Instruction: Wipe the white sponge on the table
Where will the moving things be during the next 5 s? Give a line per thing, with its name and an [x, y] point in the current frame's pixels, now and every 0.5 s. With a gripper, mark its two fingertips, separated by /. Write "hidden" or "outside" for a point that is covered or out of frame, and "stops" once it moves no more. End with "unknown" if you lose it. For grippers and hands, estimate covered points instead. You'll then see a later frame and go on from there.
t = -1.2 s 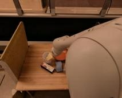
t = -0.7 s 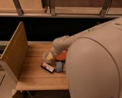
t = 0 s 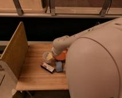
robot's right gripper: [48, 60]/[58, 53] [51, 61]/[61, 55] [53, 65]/[64, 61] [53, 66]/[64, 61] [53, 66]/[64, 62] [53, 67]/[64, 64] [53, 67]/[64, 64] [55, 67]/[63, 65] [59, 66]/[60, 66] [61, 66]/[61, 65] [64, 66]/[64, 65]

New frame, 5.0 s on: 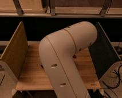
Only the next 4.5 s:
robot's right gripper: [64, 66]/[64, 65] [60, 63]/[61, 63] [57, 65]/[58, 65] [63, 66]/[63, 66] [61, 63]/[61, 63] [57, 65]/[58, 64] [61, 67]/[61, 67] [62, 64]/[63, 63] [58, 62]/[59, 62] [58, 64]/[64, 62]

